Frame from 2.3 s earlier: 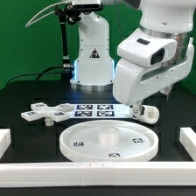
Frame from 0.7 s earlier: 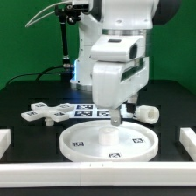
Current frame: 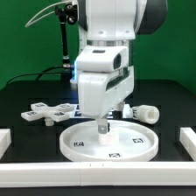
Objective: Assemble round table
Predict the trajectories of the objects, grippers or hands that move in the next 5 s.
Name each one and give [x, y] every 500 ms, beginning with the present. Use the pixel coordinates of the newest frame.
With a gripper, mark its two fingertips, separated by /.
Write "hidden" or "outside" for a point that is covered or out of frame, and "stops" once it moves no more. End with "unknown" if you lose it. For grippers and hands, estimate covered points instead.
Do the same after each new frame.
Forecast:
white round tabletop: [109, 142] [109, 142] [109, 142] [109, 142] [120, 144] [137, 148] stops
gripper: [105, 131]/[116, 120] [103, 139]/[114, 127] [104, 141]/[112, 132] [104, 140]/[111, 132] [119, 145]/[125, 136] [132, 147]/[138, 139] [128, 149]/[138, 135] [133, 114]/[150, 106] [141, 106]/[159, 99] [135, 103]/[162, 99] [137, 104]/[165, 101]

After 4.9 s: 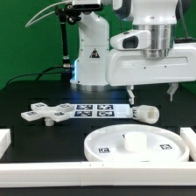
white cylindrical table leg: [145, 114] [145, 114] [145, 114] [145, 114] [145, 114] hidden hidden hidden [149, 102] [149, 99] [148, 94]
gripper: [137, 104]/[165, 101] [136, 102]/[163, 100] [135, 101]/[162, 101] [137, 107]/[163, 107] [135, 112]/[160, 112] [135, 118]/[160, 116] [141, 118]/[157, 116] [140, 104]/[156, 102] [143, 102]/[160, 99] [141, 94]/[160, 90] [145, 97]/[164, 94]

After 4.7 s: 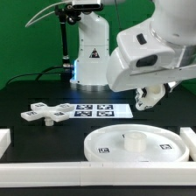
white cylindrical table leg: [150, 96] [147, 93] [147, 98] [145, 104] [142, 109] [141, 111] [139, 114] [139, 117] [139, 119] stops
gripper: [144, 95]/[163, 92] [141, 91]/[161, 87] [139, 88]/[160, 85] [136, 94]/[156, 91] [133, 98]/[153, 95] [133, 99]/[153, 97] [131, 103]/[151, 100] [130, 107]/[150, 104] [130, 108]/[150, 106] stops

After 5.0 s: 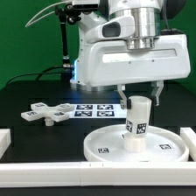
white cylindrical table leg: [138, 120] [136, 120] [136, 120] [134, 120] [135, 120] [136, 120] stops
gripper: [130, 109]/[150, 106] [127, 109]/[148, 106] [126, 109]/[148, 106] [121, 109]/[143, 107] [122, 108]/[139, 107] [126, 107]/[136, 108] [136, 106]/[140, 109] [133, 105]/[142, 109] [126, 107]/[147, 107] [122, 108]/[155, 106] [119, 110]/[153, 105]

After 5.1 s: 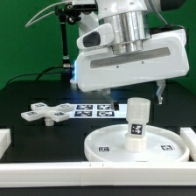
gripper: [119, 110]/[154, 105] [123, 112]/[153, 106] [126, 113]/[147, 106] [133, 114]/[141, 107] [140, 116]/[133, 109] [150, 119]/[132, 112] [142, 120]/[129, 114] [139, 120]/[127, 115] [134, 121]/[132, 115] [131, 120]/[137, 115] [125, 119]/[141, 116]

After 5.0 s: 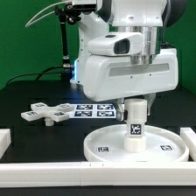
gripper: [125, 119]/[141, 116] [124, 119]/[145, 117] [124, 118]/[145, 118] [130, 118]/[146, 120] [139, 115]/[147, 121] [140, 114]/[148, 122] [137, 114]/[155, 121] [125, 118]/[154, 120] [120, 120]/[153, 118] [122, 121]/[153, 116] [125, 123]/[148, 114]

